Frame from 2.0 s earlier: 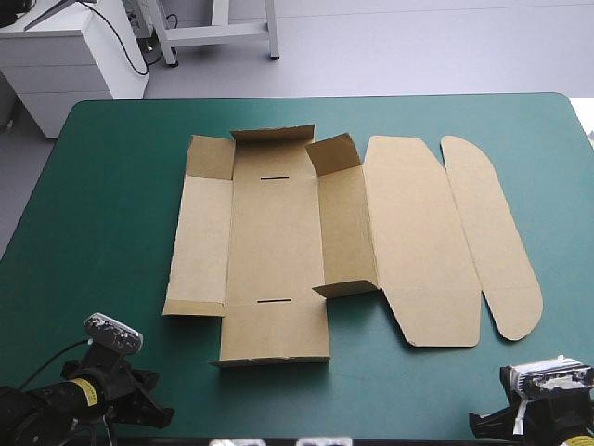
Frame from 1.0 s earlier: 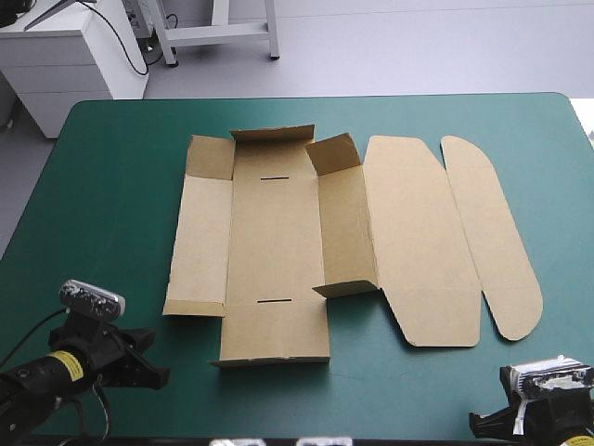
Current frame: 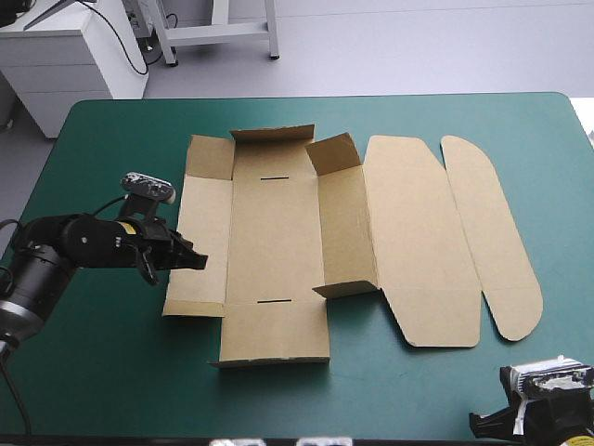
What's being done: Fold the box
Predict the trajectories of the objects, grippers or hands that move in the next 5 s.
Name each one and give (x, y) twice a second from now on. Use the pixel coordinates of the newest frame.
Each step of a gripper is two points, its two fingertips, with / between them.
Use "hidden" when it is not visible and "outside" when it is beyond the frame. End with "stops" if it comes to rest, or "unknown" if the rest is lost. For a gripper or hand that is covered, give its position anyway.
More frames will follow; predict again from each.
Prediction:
brown cardboard box: (347, 243) (347, 243) (347, 243) (348, 243) (352, 243) (357, 243) (370, 234) (399, 258) (360, 290) (334, 307) (323, 318)
left gripper: (191, 244)/(195, 260) (159, 252)/(155, 260) (168, 256)/(161, 260) (202, 258)/(194, 262) (214, 256)/(208, 259) (216, 251)/(211, 254) (225, 216)/(221, 218) (247, 185)/(243, 184) (261, 168)/(259, 163) (274, 179)/(273, 174) (277, 195)/(275, 195)

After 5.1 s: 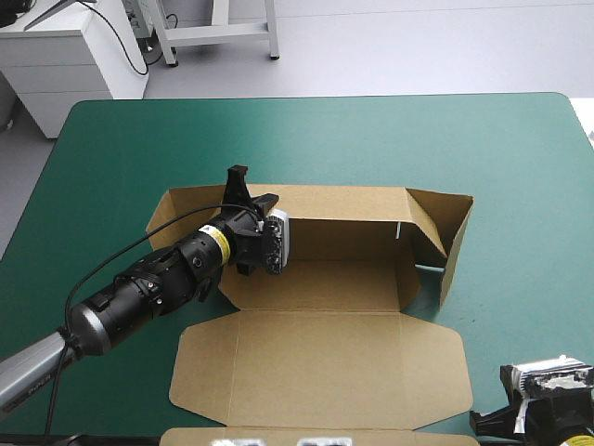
brown cardboard box: (320, 321) (317, 322) (299, 312) (297, 308) (297, 308) (296, 308) (293, 310) (287, 311) (282, 312) (279, 312) (277, 312)
left gripper: (278, 198)/(275, 199) (276, 199)/(273, 200) (257, 188)/(254, 189) (262, 187)/(259, 188) (262, 187)/(259, 188) (261, 187)/(258, 188) (260, 186)/(257, 187) stops
right gripper: (502, 369)/(529, 372) (501, 302)/(516, 302) (490, 209)/(497, 207) (459, 162)/(464, 160) (430, 164)/(436, 163) (420, 178)/(425, 177) (418, 190)/(424, 189) (415, 198)/(421, 197) (411, 206)/(417, 205) (405, 217)/(410, 215) (405, 234)/(409, 230)

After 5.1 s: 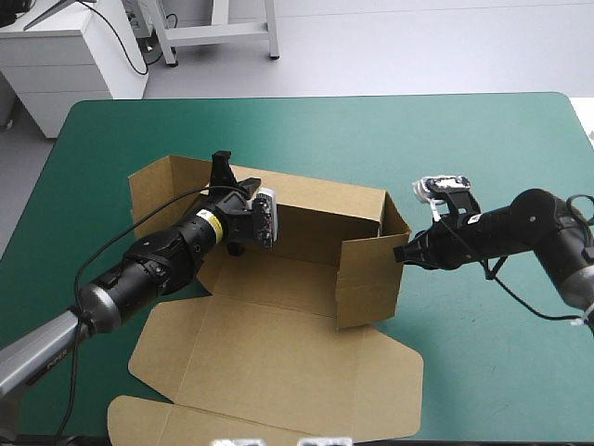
brown cardboard box: (277, 312) (283, 309) (289, 307) (310, 295) (310, 295) (310, 295) (309, 295) (308, 295) (308, 296) (312, 305) (319, 321)
left gripper: (260, 181)/(257, 182) (266, 178)/(263, 177) (273, 174)/(270, 172) (263, 171)/(260, 168) (262, 171)/(259, 168) (262, 171)/(259, 168) (261, 171)/(258, 168) (260, 170)/(257, 168) (262, 175)/(258, 168) (275, 201)/(268, 170) (291, 232)/(279, 178)
right gripper: (405, 237)/(409, 233) (399, 241)/(404, 238) (393, 246)/(398, 242) (392, 232)/(398, 228) (387, 227)/(394, 223) (376, 230)/(399, 214) (371, 229)/(396, 211) (371, 226)/(389, 213) (371, 224)/(382, 215) (370, 224)/(377, 218) (368, 226)/(374, 220)

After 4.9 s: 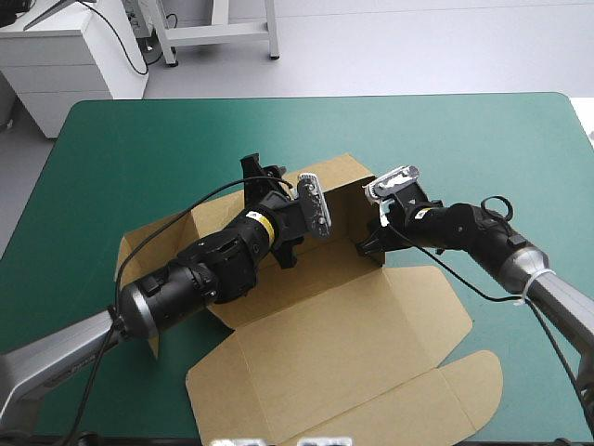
brown cardboard box: (319, 321) (319, 321) (319, 321) (320, 322) (325, 319) (339, 307) (343, 307) (341, 295) stops
left gripper: (291, 223)/(281, 168) (292, 259)/(274, 206) (273, 254)/(259, 204) (200, 179)/(174, 157) (154, 177)/(143, 170) (156, 180)/(150, 176) stops
right gripper: (368, 226)/(374, 220) (368, 226)/(374, 220) (368, 226)/(374, 220) (368, 226)/(375, 220) (379, 227)/(386, 222) (407, 224)/(414, 221) (402, 212)/(409, 210) (399, 204)/(406, 201) (390, 203)/(425, 194) (389, 195)/(430, 186) (385, 207)/(424, 198)

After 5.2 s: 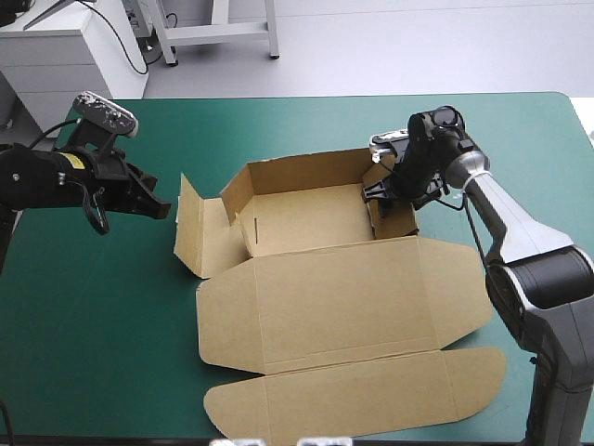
brown cardboard box: (342, 295) (346, 298) (353, 268) (358, 240) (357, 237) (369, 237) (378, 236) (385, 236) (384, 235) (376, 230) (366, 223)
left gripper: (156, 181)/(151, 177) (155, 181)/(150, 177) (135, 181)/(130, 178) (116, 184)/(112, 181) (188, 192)/(185, 190) (231, 187)/(228, 185) (250, 178)/(247, 174) (268, 164)/(264, 160) (274, 166)/(266, 158) (279, 157)/(267, 154) (281, 145)/(265, 148)
right gripper: (382, 215)/(420, 204) (396, 209)/(403, 206) (416, 175)/(423, 173) (443, 145)/(450, 142) (443, 141)/(450, 138) (447, 142)/(454, 139) (452, 142)/(459, 140) (455, 143)/(463, 140) (455, 143)/(462, 140) (449, 140)/(456, 138) (440, 137)/(448, 135)

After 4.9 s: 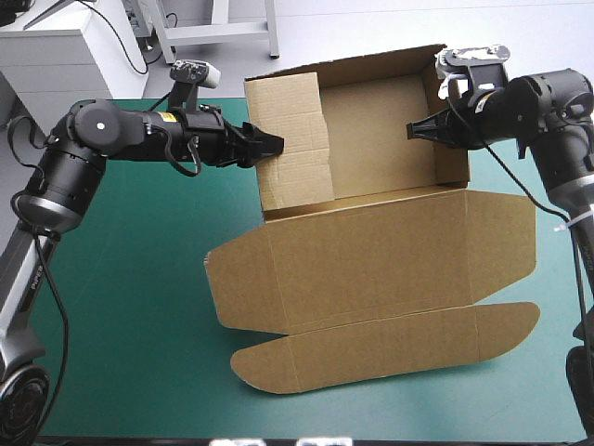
brown cardboard box: (368, 223) (351, 223) (338, 229) (337, 260) (331, 282) (323, 292) (310, 289) (313, 277) (313, 269) stops
left gripper: (283, 145)/(267, 149) (261, 144)/(249, 145) (245, 149)/(236, 147) (252, 180)/(244, 176) (253, 204)/(245, 200) (256, 213)/(239, 207) (270, 213)/(226, 200) (273, 195)/(226, 185) (258, 181)/(216, 173) (225, 155)/(190, 151) (188, 130)/(162, 130)
right gripper: (442, 137)/(449, 135) (430, 138)/(437, 137) (418, 145)/(425, 144) (408, 175)/(416, 173) (397, 199)/(404, 197) (388, 212)/(403, 208) (370, 212)/(413, 207) (365, 204)/(410, 200) (363, 198)/(410, 193) (367, 181)/(413, 175) (373, 162)/(418, 156)

